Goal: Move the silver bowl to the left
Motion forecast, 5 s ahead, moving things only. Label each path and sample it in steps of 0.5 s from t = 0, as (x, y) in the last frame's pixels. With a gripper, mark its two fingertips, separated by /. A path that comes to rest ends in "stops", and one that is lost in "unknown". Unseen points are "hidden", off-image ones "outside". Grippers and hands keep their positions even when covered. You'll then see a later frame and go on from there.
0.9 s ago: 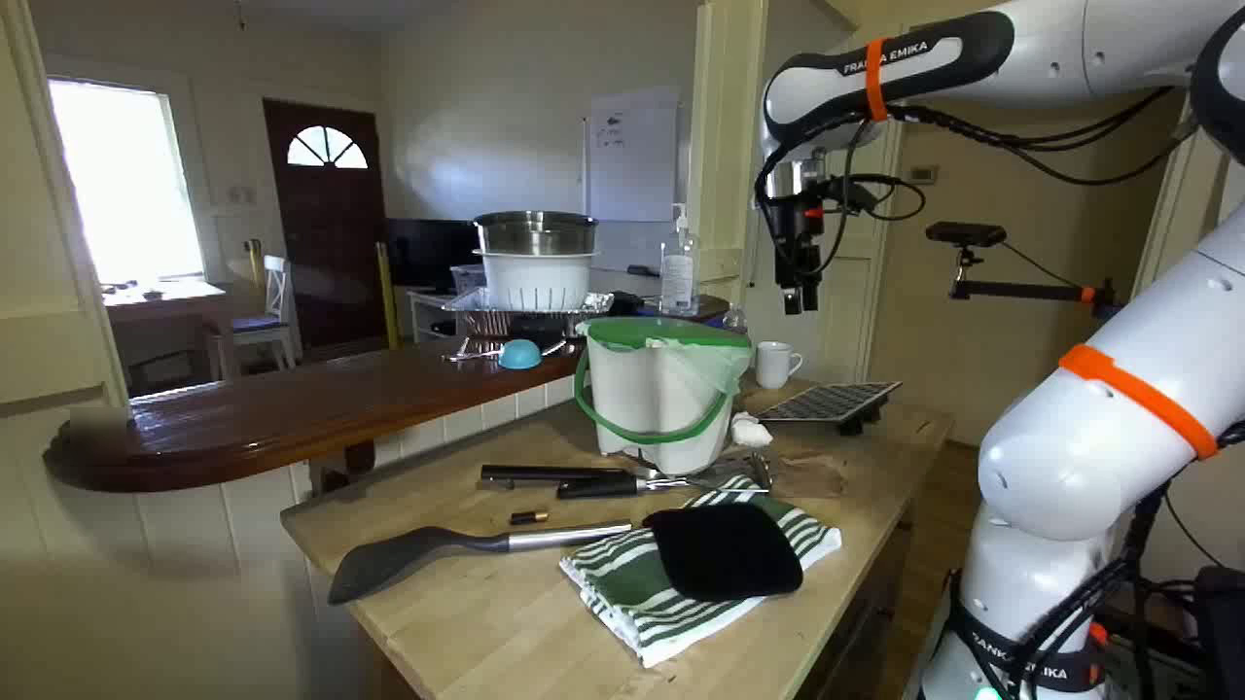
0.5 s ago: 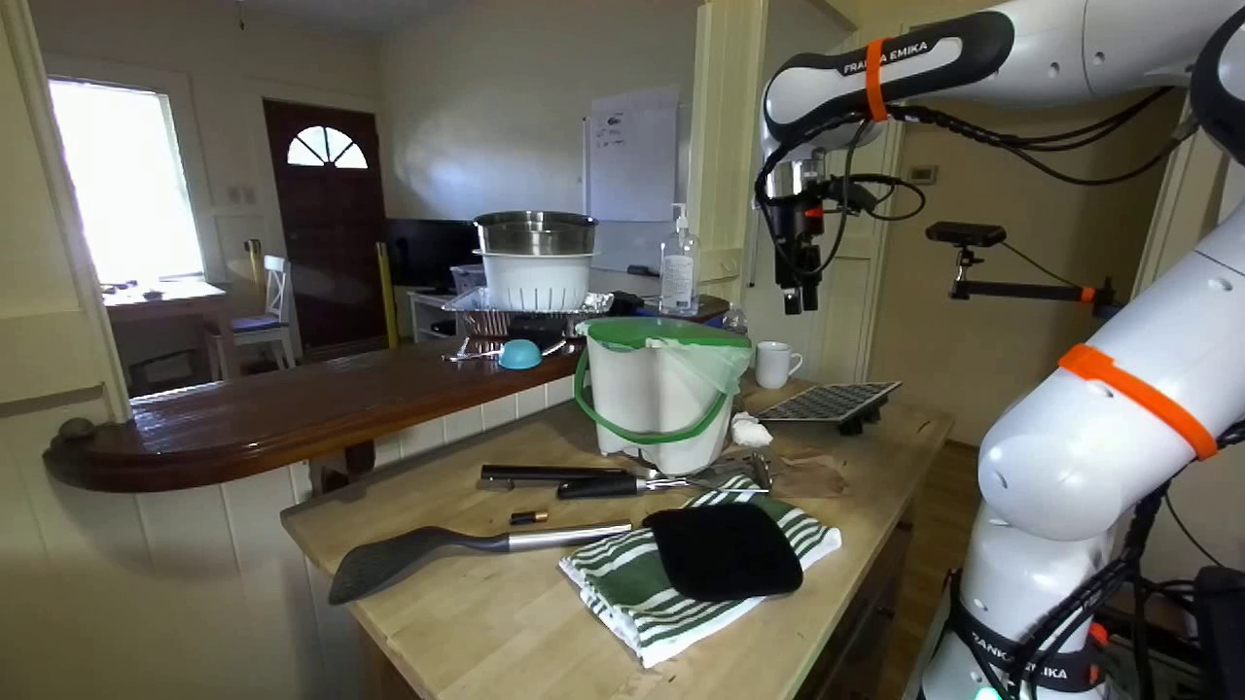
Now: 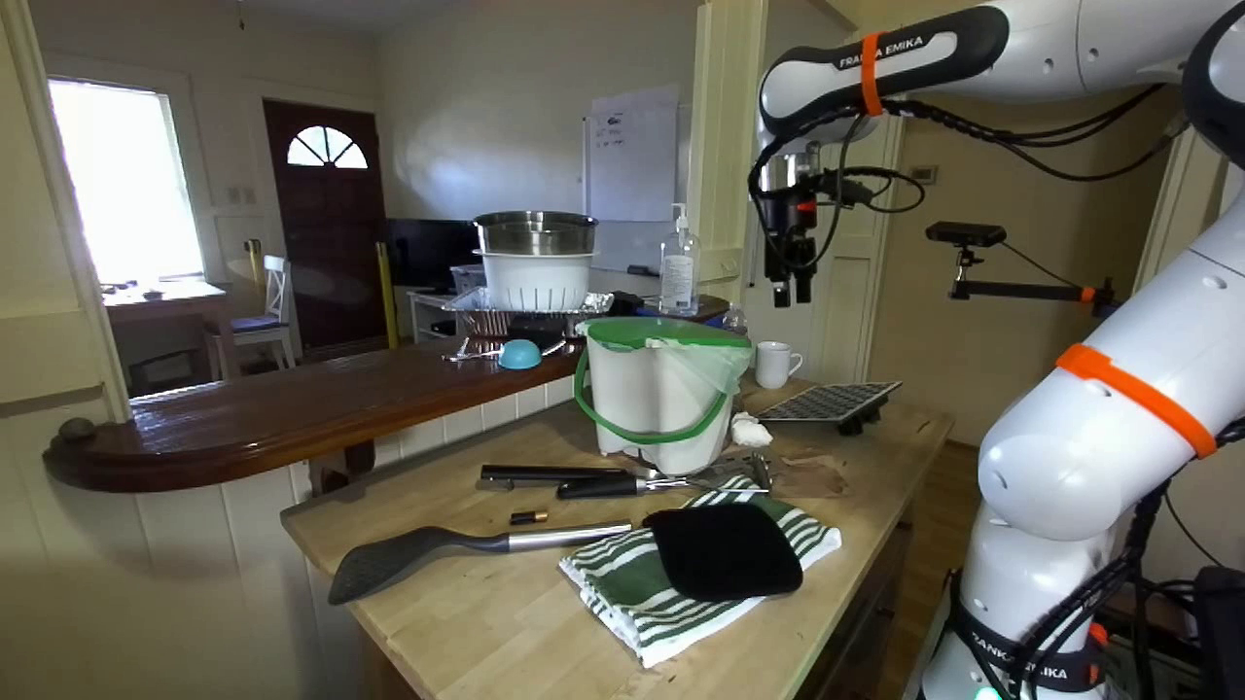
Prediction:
silver bowl: (535, 245) (535, 245) (535, 245) (535, 245) (535, 245) (535, 245) (535, 245) (535, 245) (535, 243) (537, 241) (525, 219)
gripper: (804, 305)/(785, 309) (746, 244)/(709, 243) (696, 218)/(657, 213) (676, 212)/(637, 205) (625, 223)/(586, 208) (610, 233)/(573, 216) (600, 242)/(576, 232) (597, 241)/(582, 235) (598, 237)/(593, 235) (599, 232)/(594, 230) (596, 222)/(591, 220)

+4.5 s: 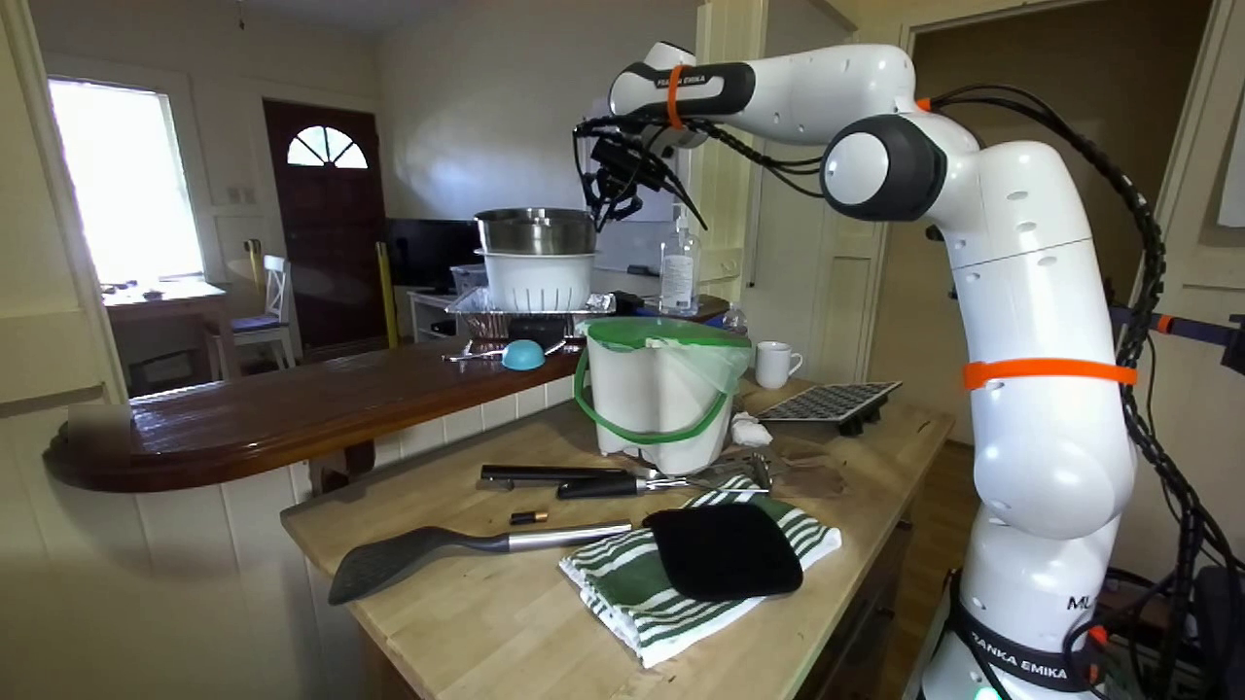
silver bowl: (537, 241) (524, 217) (511, 194) (482, 172) (396, 193) (320, 267) (278, 320) (286, 334) (289, 338) stops
gripper: (599, 232)/(594, 230) (596, 221)/(591, 219) (591, 198)/(586, 196) (560, 164)/(554, 160) (472, 171)/(466, 167) (394, 235)/(387, 232) (388, 286)/(381, 284) (390, 293)/(383, 291) (391, 300)/(384, 299) (396, 299)/(383, 296) (412, 277)/(369, 264)

